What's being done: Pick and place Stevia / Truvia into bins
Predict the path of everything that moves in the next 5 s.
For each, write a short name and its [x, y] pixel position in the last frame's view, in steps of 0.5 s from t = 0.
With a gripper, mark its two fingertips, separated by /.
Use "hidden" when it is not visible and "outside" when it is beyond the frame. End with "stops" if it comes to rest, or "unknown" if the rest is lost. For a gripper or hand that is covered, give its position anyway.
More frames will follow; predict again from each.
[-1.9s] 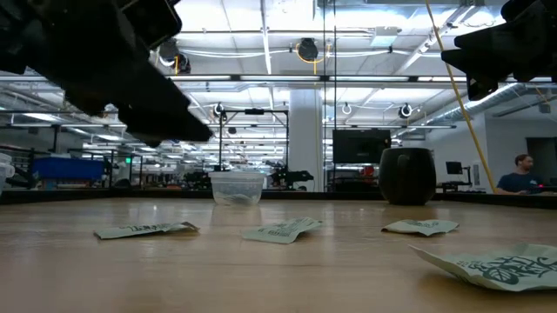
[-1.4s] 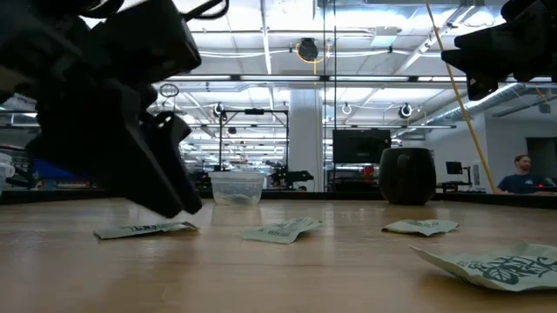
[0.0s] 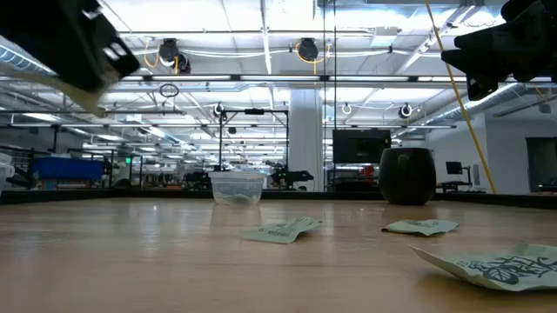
green sweetener packet: [282, 230] [282, 230] [282, 230] [282, 230] [282, 230] [282, 230] [282, 230] [289, 230] [301, 228] [294, 225] [210, 191]
robot's left gripper: [103, 90]/[98, 86] outside outside outside [147, 54]/outside [248, 94]/[229, 65] [294, 180]/[286, 184] [285, 219]/[276, 229] [288, 238]/[283, 250] [288, 241]/[287, 243] [244, 173]/[242, 172]

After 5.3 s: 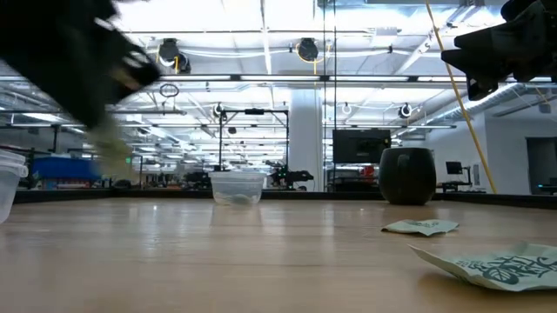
robot's left gripper: [103, 125]/[101, 125] outside outside outside [91, 70]/[54, 48] outside outside outside outside outside outside
robot's right gripper: [455, 53]/[445, 63] [455, 53]/[444, 63] [455, 53]/[444, 63] [455, 53]/[444, 63] [455, 53]/[444, 63] [455, 53]/[444, 63] [454, 45]/[444, 56] [443, 23]/[436, 38] [398, 49]/[389, 59] [426, 172]/[396, 159] [454, 220]/[423, 206]

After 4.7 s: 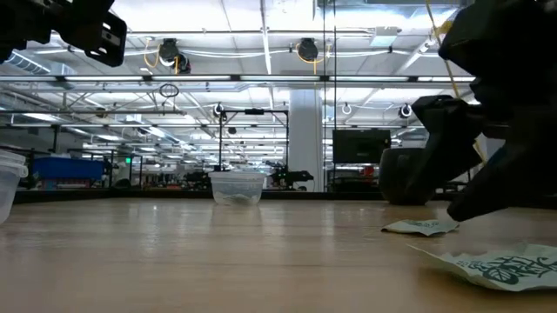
green sweetener packet: [420, 227] [419, 227] [416, 226] [301, 150] [259, 114] [241, 116] [237, 154] [237, 197] stops
robot's left gripper: outside outside outside outside outside outside outside [128, 0]/outside [142, 41]/[114, 8] [221, 55]/[209, 31] [347, 84]/[350, 56]
robot's right gripper: [452, 193]/[415, 179] [452, 222]/[426, 211] [425, 212]/[414, 207] [319, 148]/[318, 147] [257, 100]/[258, 102] [255, 109]/[256, 110] [249, 160]/[251, 161] [241, 152]/[252, 156] [270, 90]/[273, 102] [384, 13]/[375, 38] [438, 17]/[418, 47]

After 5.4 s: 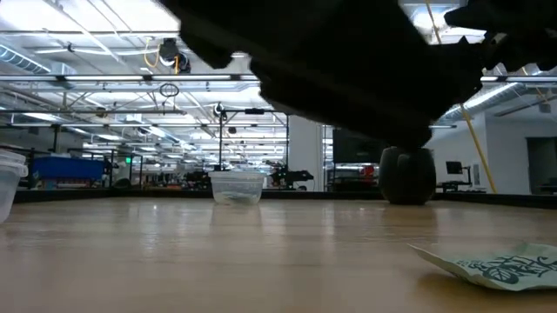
green sweetener packet: [500, 266] [500, 266] [501, 271] [503, 266] [486, 260] [414, 161] [272, 80] [85, 11] hidden hidden hidden
robot's left gripper: [413, 129]/[426, 96] [432, 202]/[450, 202] [435, 229]/[455, 239] [458, 258]/[467, 263] [421, 251]/[421, 251] [368, 134]/[368, 134] [253, 88]/[253, 88] [107, 7]/[107, 7] outside outside [37, 40]/[29, 34]
robot's right gripper: [439, 12]/[419, 42] [439, 17]/[420, 46] [440, 24]/[421, 52] [438, 33]/[420, 58] [439, 37]/[420, 61] [440, 42]/[422, 66] [441, 45]/[422, 68] [441, 47]/[423, 71] [440, 50]/[422, 73] stops

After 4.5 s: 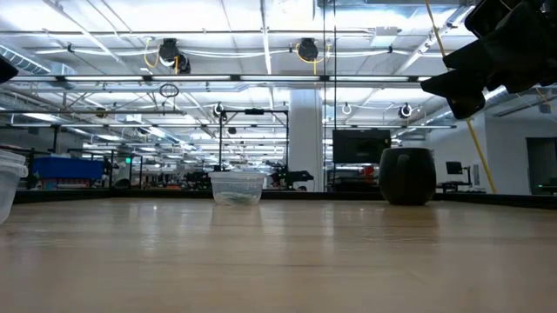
robot's left gripper: outside [37, 40]/[29, 34] outside [63, 6]/outside [102, 59]/[97, 56] [113, 79]/[110, 77] [119, 68]/[115, 66] [127, 74]/[124, 72] stops
robot's right gripper: [440, 52]/[422, 74] [440, 53]/[422, 74] [446, 31]/[422, 57] [447, 28]/[423, 51] [453, 52]/[430, 70] [436, 75]/[423, 88] [448, 89]/[433, 105] [453, 76]/[434, 91] stops

